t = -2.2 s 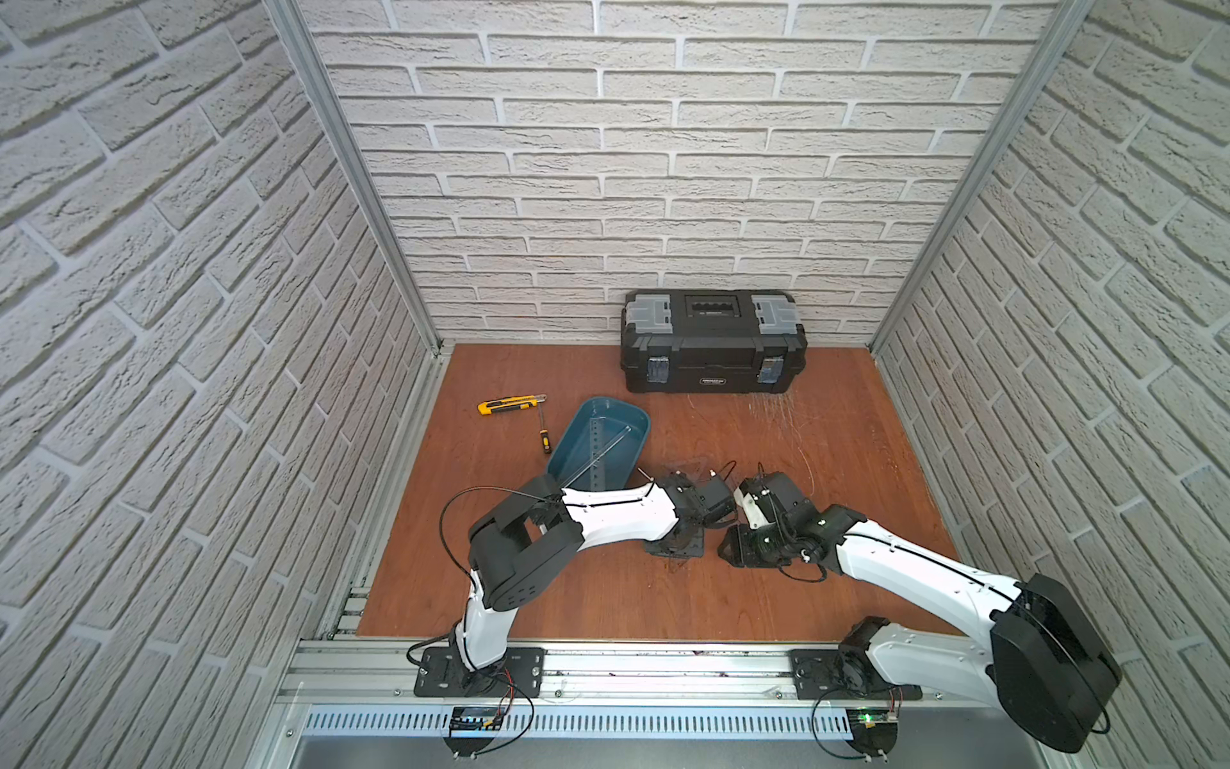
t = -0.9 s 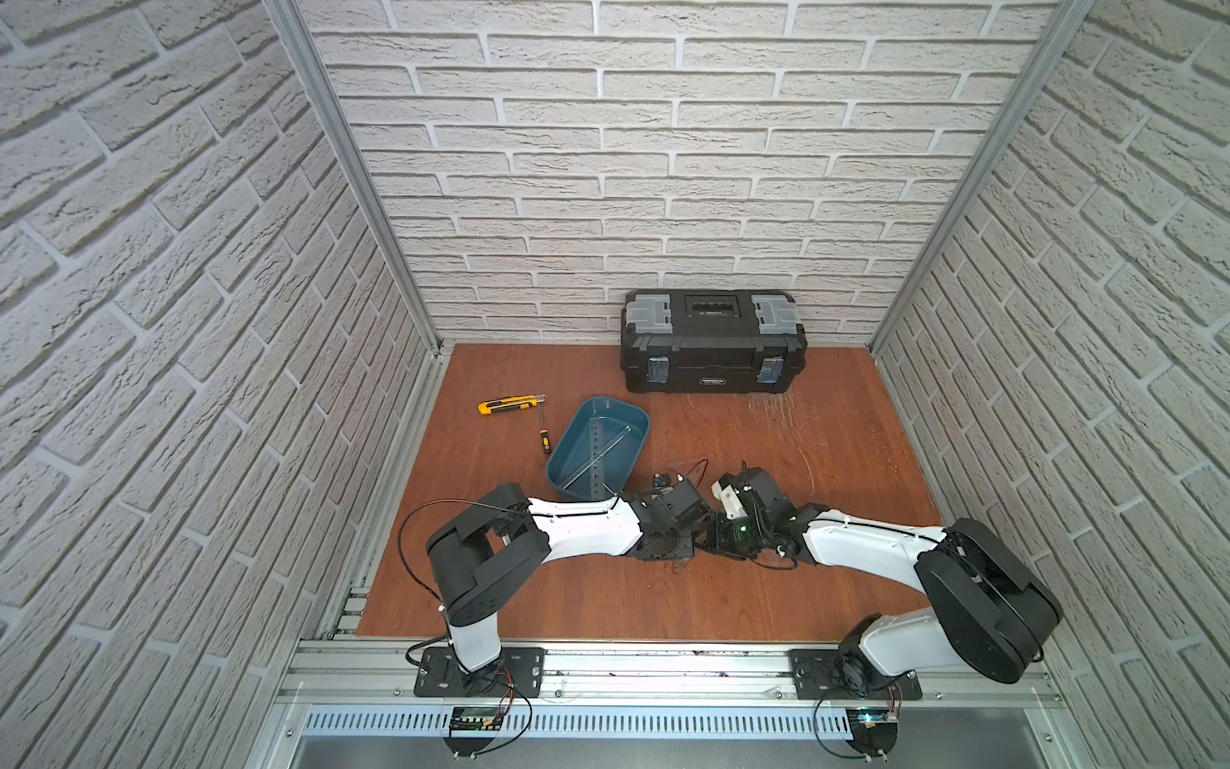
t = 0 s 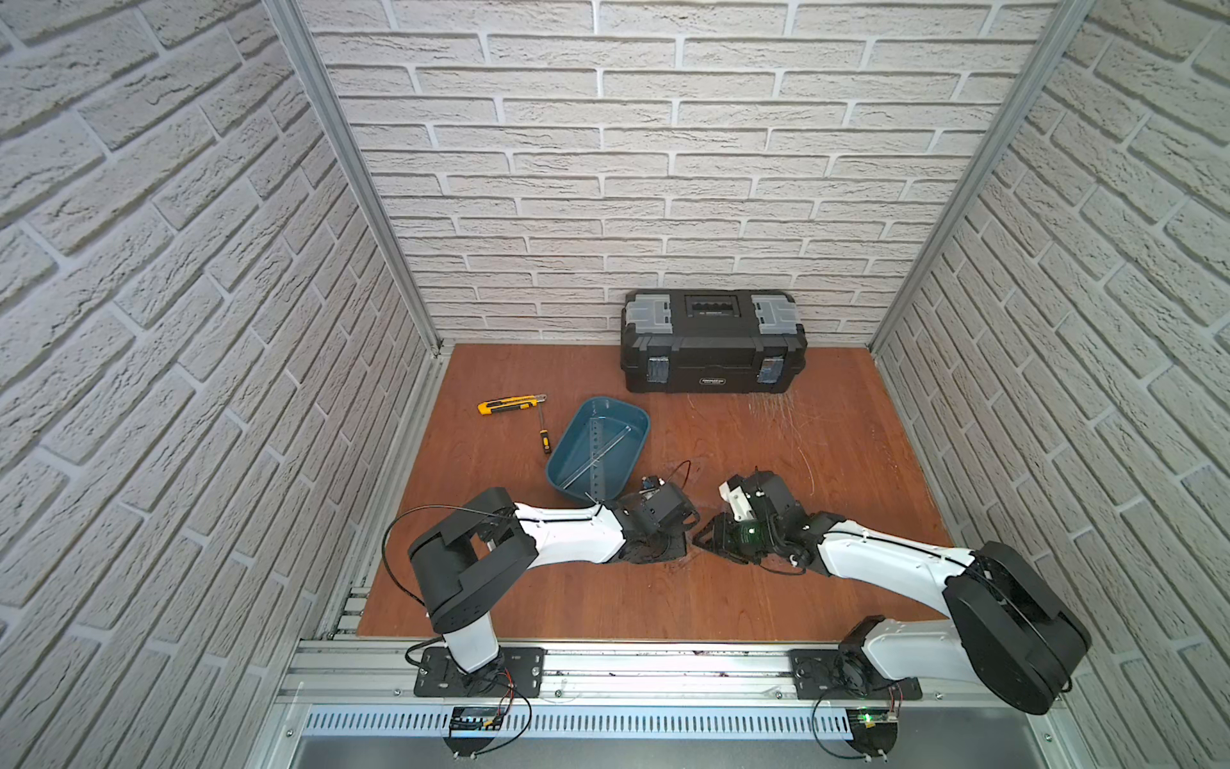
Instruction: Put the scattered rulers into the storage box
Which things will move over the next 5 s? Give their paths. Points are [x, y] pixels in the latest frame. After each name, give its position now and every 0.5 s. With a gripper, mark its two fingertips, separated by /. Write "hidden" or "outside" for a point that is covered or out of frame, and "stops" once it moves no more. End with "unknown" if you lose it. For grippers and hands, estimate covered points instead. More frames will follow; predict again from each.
robot's left gripper: [673, 548]/[674, 548] [672, 548]/[674, 548] [672, 548]/[673, 547] [672, 548]/[673, 547] [672, 548]/[673, 547] [671, 547]/[673, 547] [650, 550]/[665, 548] [576, 500]/[606, 492] [544, 529]/[573, 520] [561, 528]/[591, 520] [616, 511]/[644, 507]
robot's right gripper: [693, 543]/[705, 548] [697, 547]/[714, 554] [688, 539]/[701, 546] [692, 543]/[701, 549] [686, 535]/[694, 540] [684, 541]/[691, 545] [689, 533]/[691, 534] [650, 463]/[651, 463] [586, 434]/[604, 443] [632, 421]/[649, 426] [718, 480]/[738, 483]

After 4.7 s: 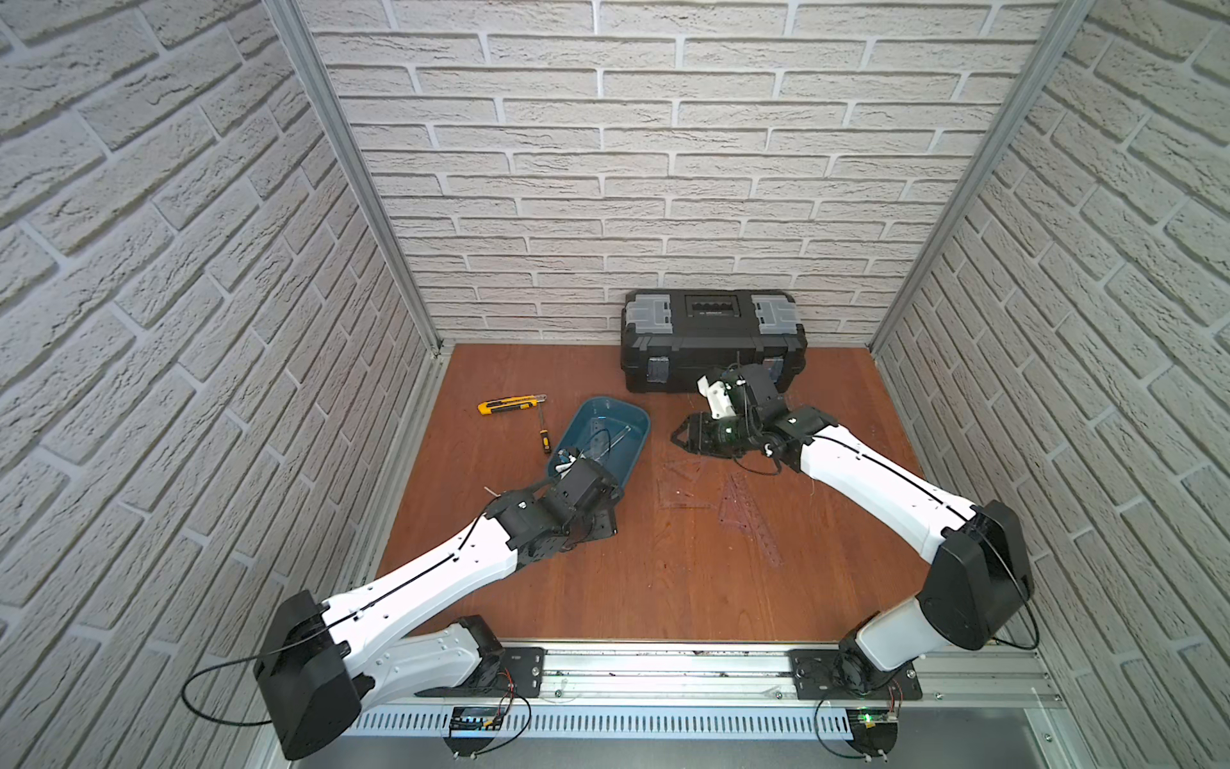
pink transparent protractor: [734, 509] [734, 509] [734, 509] [734, 509] [734, 509] [715, 529] [690, 554] [680, 565] stops
robot's left gripper: [582, 519]/[612, 513] [631, 509]/[657, 505] [641, 515]/[665, 511] [640, 515]/[664, 511] [638, 517]/[663, 513] [637, 515]/[662, 511] [612, 522]/[638, 517] [589, 552]/[616, 546] [609, 552]/[635, 545] [612, 544]/[637, 536] [603, 543]/[628, 535]
robot's right gripper: [672, 438]/[690, 442] [732, 490]/[751, 493] [726, 500]/[743, 503] [719, 515]/[735, 517] [710, 517]/[728, 517] [700, 528]/[718, 527] [672, 571]/[691, 567] [653, 556]/[672, 552] [696, 562]/[716, 557] [685, 561]/[705, 556] [680, 565]/[701, 559]

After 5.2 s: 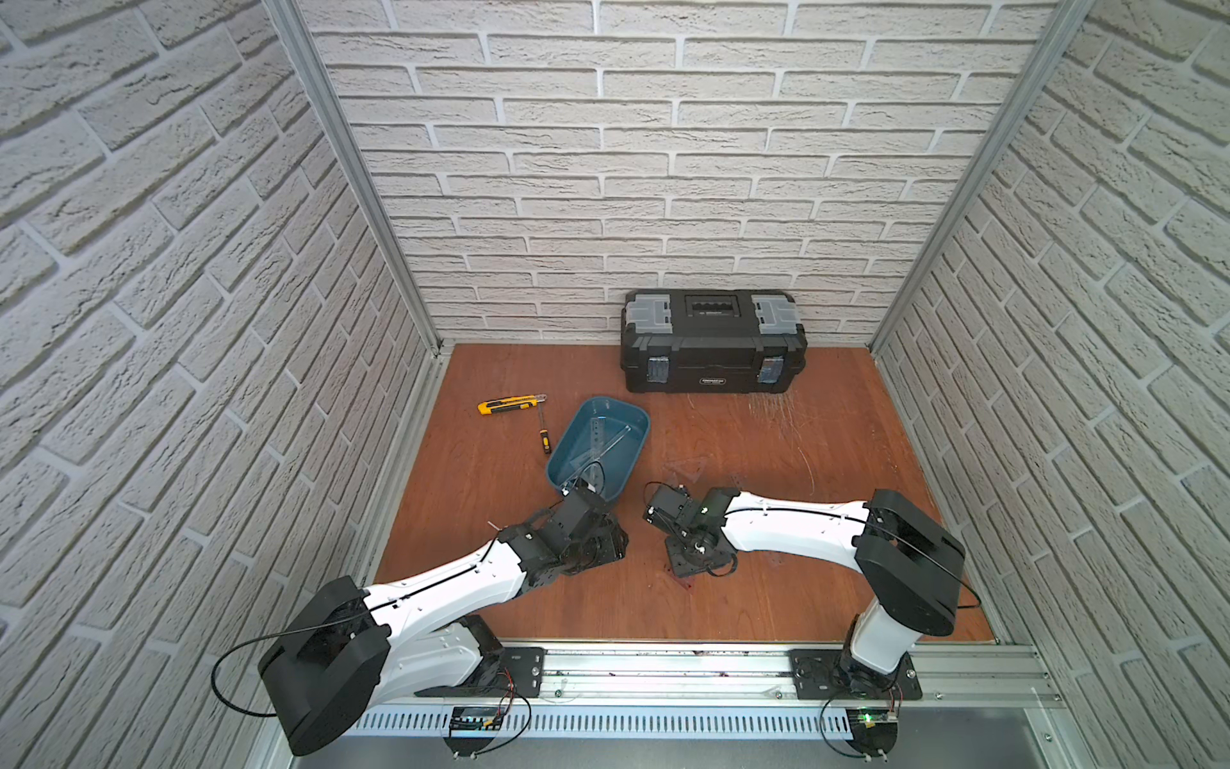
pink transparent protractor: [680, 567] [680, 567] [680, 567] [680, 567] [680, 567] [677, 564] [670, 558] [664, 553] [650, 507] [600, 449] [601, 452]
robot's left gripper: [601, 547]/[626, 539] [600, 547]/[625, 539] [600, 548]/[625, 540] [620, 551]/[643, 543] [646, 554]/[663, 547] [660, 557]/[674, 551] [655, 565]/[665, 560] [651, 558]/[653, 557] [645, 502]/[648, 502] [595, 463]/[597, 462] [566, 464]/[599, 448]
robot's right gripper: [680, 565]/[700, 560] [681, 567]/[696, 563] [682, 567]/[693, 565] [683, 567]/[693, 565] [684, 566]/[692, 565] [678, 562]/[685, 561] [669, 558]/[676, 558] [686, 565]/[709, 564] [720, 527]/[745, 529] [697, 510]/[721, 510] [692, 512]/[714, 510]

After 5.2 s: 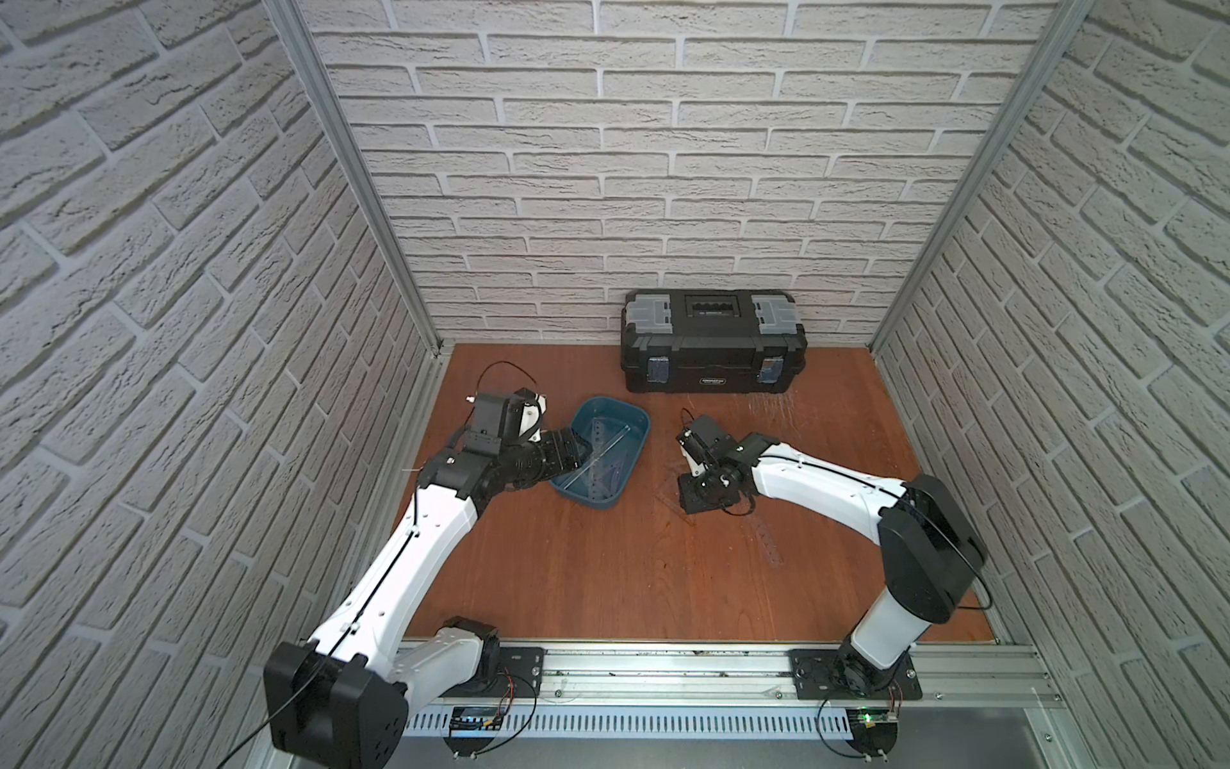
clear triangle ruler: [680, 498] [680, 498] [680, 498] [681, 514] [689, 557] [695, 582] [695, 581] [694, 578] stops
robot's left gripper: [558, 463]/[592, 449] [545, 526]/[578, 510] [545, 530]/[578, 513] [547, 529]/[581, 512] [571, 543]/[606, 531] [598, 560]/[634, 551] [607, 551]/[642, 542] [608, 550]/[643, 541] [619, 551]/[653, 541] [656, 552]/[677, 545] [660, 555]/[676, 550]
robot's right gripper: [682, 503]/[701, 500] [675, 493]/[690, 489] [675, 497]/[689, 492] [675, 507]/[688, 502] [690, 561]/[705, 556] [707, 586]/[723, 581] [704, 584]/[717, 580] [701, 581]/[710, 579] [701, 578]/[707, 577] [690, 572]/[696, 571] [682, 569]/[687, 568]

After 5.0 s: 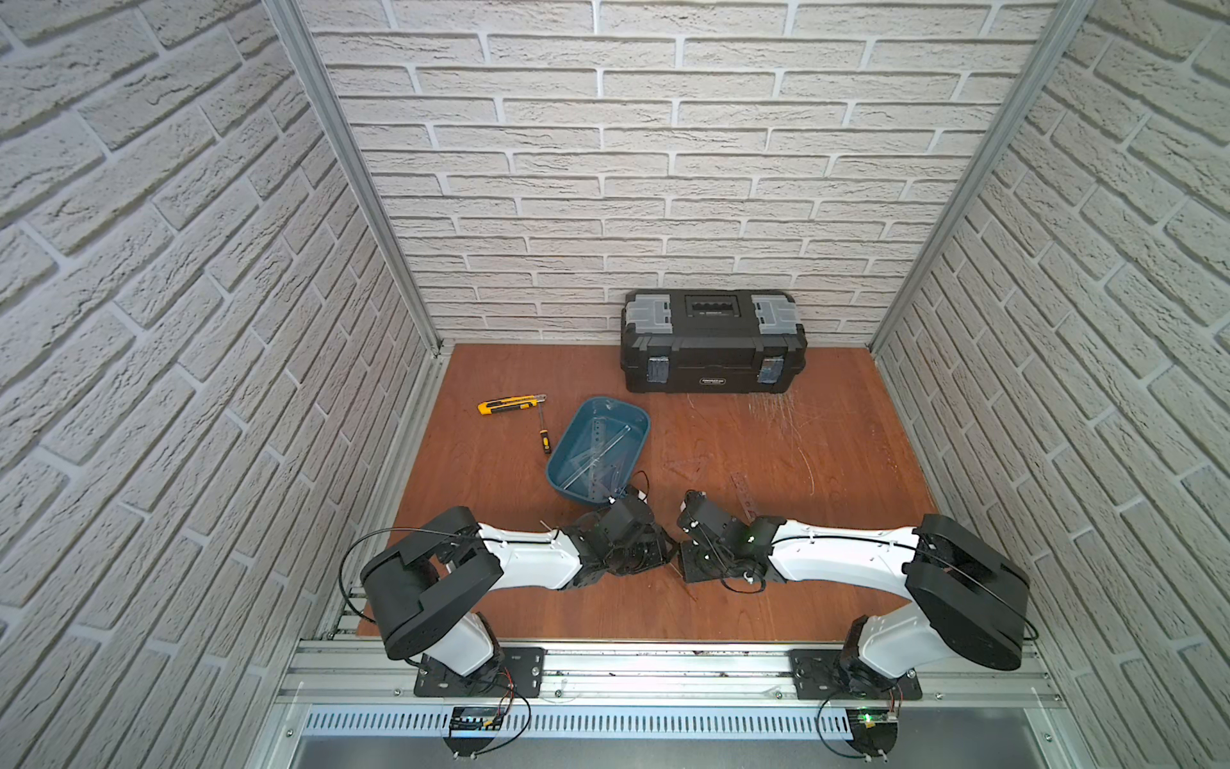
clear triangle ruler: [688, 573] [685, 572] [682, 571] [632, 484] [598, 454] stops
small purple triangle ruler: [688, 469] [688, 469] [688, 469] [688, 469] [688, 469] [688, 469] [688, 469] [688, 469] [688, 479] [689, 526] [706, 559]
robot's left gripper: [660, 555]/[677, 549] [659, 561]/[669, 558] [668, 554]/[671, 554] [623, 469]/[625, 469] [594, 433]/[596, 432] [579, 427]/[602, 420] [558, 496]/[583, 488] [548, 522]/[573, 512] [550, 523]/[575, 511] [561, 522]/[585, 511] [588, 529]/[615, 524]
robot's right gripper: [682, 569]/[688, 568] [682, 568]/[687, 568] [694, 574]/[713, 571] [739, 523]/[764, 524] [721, 525]/[744, 526] [721, 510]/[744, 511] [676, 474]/[696, 473] [669, 469]/[689, 469] [670, 475]/[689, 476] [669, 539]/[688, 536] [706, 594]/[728, 589]

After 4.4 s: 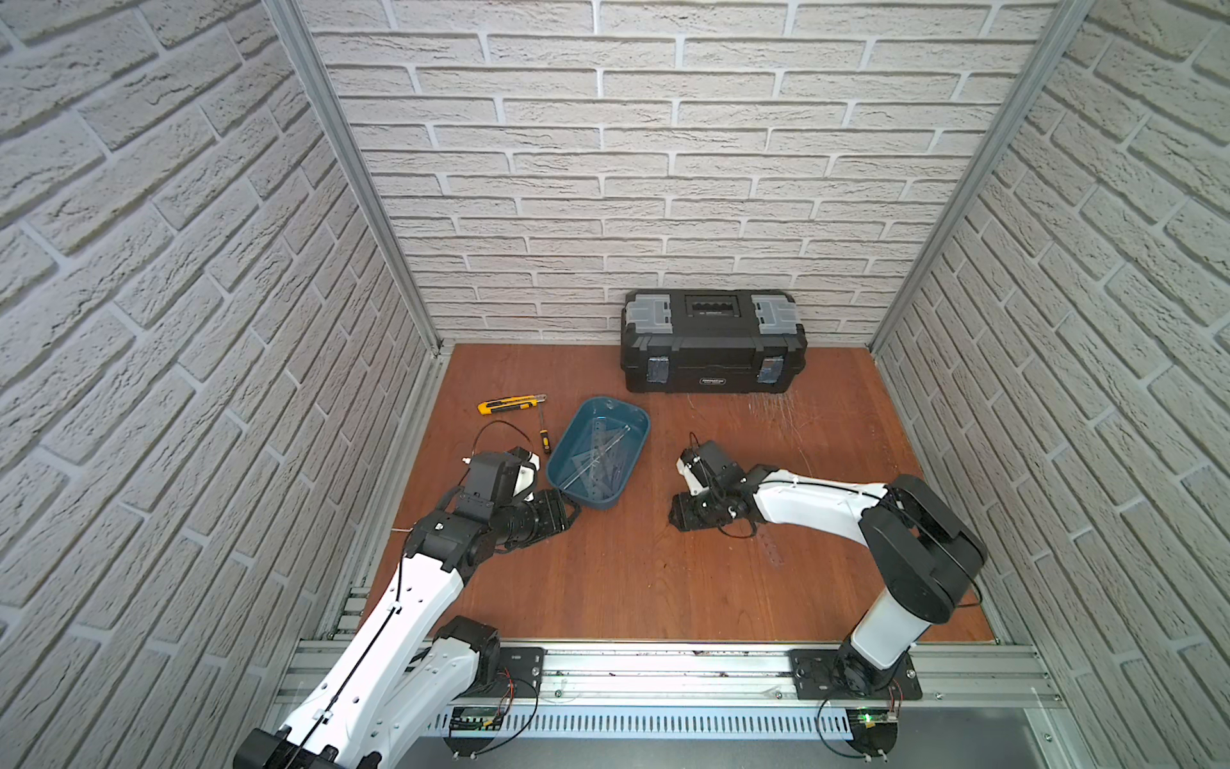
small purple triangle ruler: [686, 519] [702, 553] [719, 586] [722, 588] [711, 586] [697, 584] stops
robot's left gripper: [557, 520]/[581, 510] [581, 530]/[607, 523] [623, 535]/[649, 534] [633, 527]/[657, 526] [622, 522]/[648, 520] [604, 531]/[629, 528] [613, 557]/[638, 555] [675, 575]/[701, 576] stops
robot's right gripper: [671, 523]/[690, 521] [695, 591]/[715, 586] [721, 575]/[750, 571] [726, 587]/[757, 587] [691, 570]/[721, 570] [642, 541]/[668, 539] [679, 520]/[707, 519] [735, 562]/[763, 561] [756, 578]/[781, 579] [750, 588]/[773, 589] [750, 587]/[772, 588]

